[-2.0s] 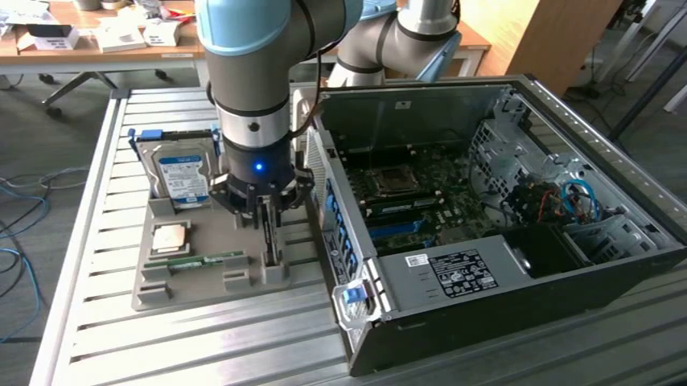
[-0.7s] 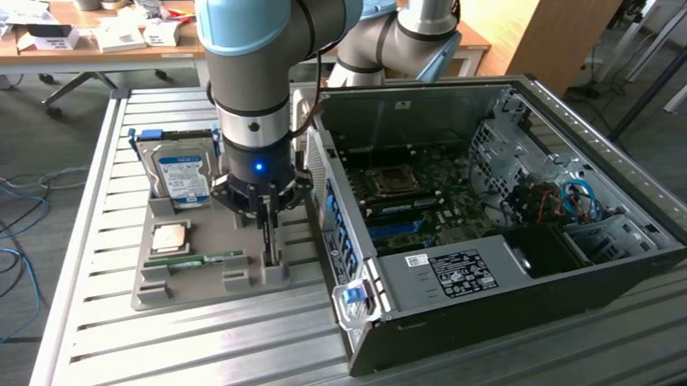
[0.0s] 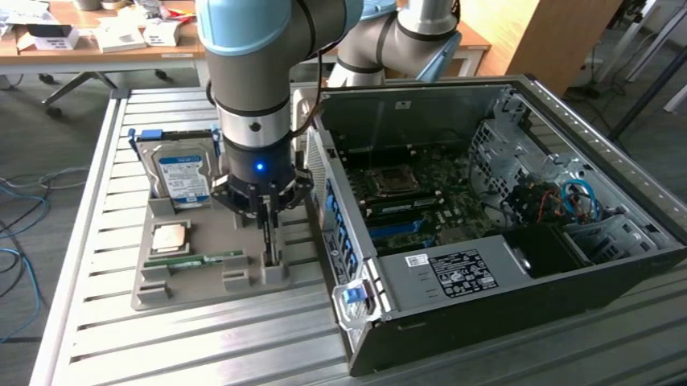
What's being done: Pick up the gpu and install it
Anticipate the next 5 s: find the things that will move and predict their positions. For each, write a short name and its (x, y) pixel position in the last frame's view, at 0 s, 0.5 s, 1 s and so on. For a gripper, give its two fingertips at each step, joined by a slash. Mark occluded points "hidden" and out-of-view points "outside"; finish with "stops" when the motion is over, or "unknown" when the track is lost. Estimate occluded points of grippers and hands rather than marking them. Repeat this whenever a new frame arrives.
graphics card with black fan: (268, 222) (268, 222) (268, 221) (268, 217) (267, 210) (267, 202) (266, 194) (266, 186) (266, 176) (265, 166) (264, 155)
gripper: (275, 223)/(264, 224) (275, 223)/(264, 224) (275, 222)/(264, 223) (275, 218)/(263, 219) (274, 212)/(263, 213) (274, 205)/(262, 206) (273, 197)/(261, 198) (273, 188)/(260, 190) (272, 179)/(260, 180) (272, 169)/(259, 170) (272, 158)/(258, 159)

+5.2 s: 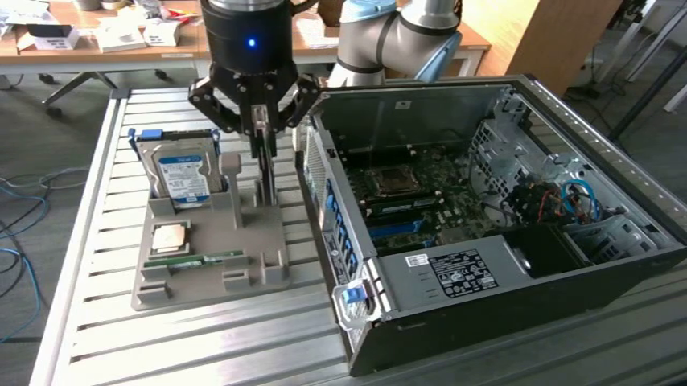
graphics card with black fan: (264, 151) (264, 141) (264, 132) (263, 126) (263, 120) (263, 116) (265, 116) (280, 114) (299, 113) (319, 113) (339, 111)
gripper: (271, 153)/(257, 154) (271, 141)/(256, 142) (270, 130)/(256, 132) (270, 123)/(255, 124) (270, 117)/(254, 118) (269, 115)/(254, 116) (272, 114)/(257, 116) (285, 113)/(270, 114) (304, 112)/(290, 113) (324, 110)/(310, 111) (343, 108)/(329, 109)

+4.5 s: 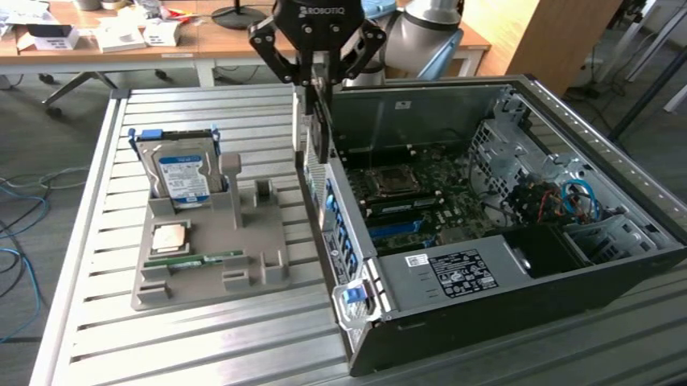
graphics card with black fan: (319, 113) (339, 111) (362, 110) (386, 108) (403, 107) (420, 106) (435, 105) (450, 103) (464, 103) (473, 102) (476, 101)
gripper: (324, 110)/(310, 111) (343, 108)/(329, 109) (371, 106)/(358, 107) (390, 104)/(377, 105) (407, 103)/(394, 104) (423, 101)/(411, 102) (439, 100)/(427, 101) (455, 99)/(443, 100) (470, 98)/(458, 98) (482, 97)/(471, 97) (484, 96)/(473, 97)

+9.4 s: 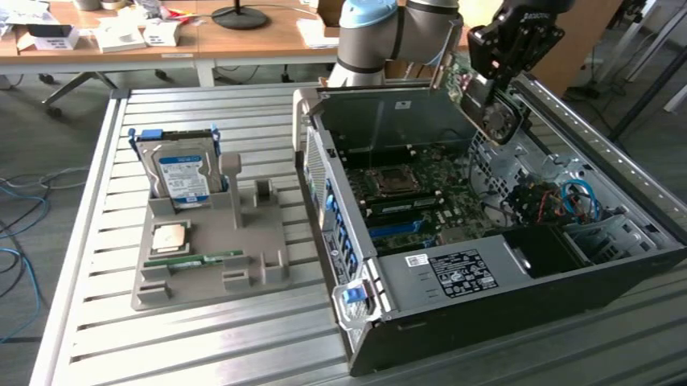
graphics card with black fan: (482, 101) (480, 101) (477, 100) (475, 100) (472, 100) (470, 101) (469, 102) stops

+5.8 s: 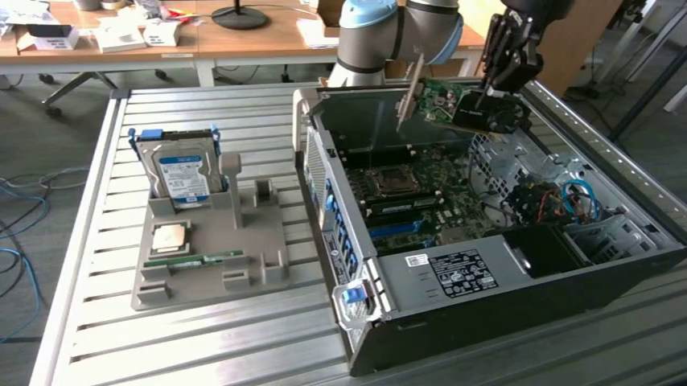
graphics card with black fan: (465, 107) (466, 108) (466, 109) (467, 110) (468, 111) (467, 112) (465, 113) (463, 114) (461, 116) (459, 118) (457, 121)
gripper: (481, 99)/(483, 106) (480, 100)/(483, 107) (479, 101)/(484, 108) (479, 101)/(484, 109) (478, 102)/(485, 109) (479, 102)/(485, 109) (477, 103)/(482, 110) (473, 105)/(479, 113) stops

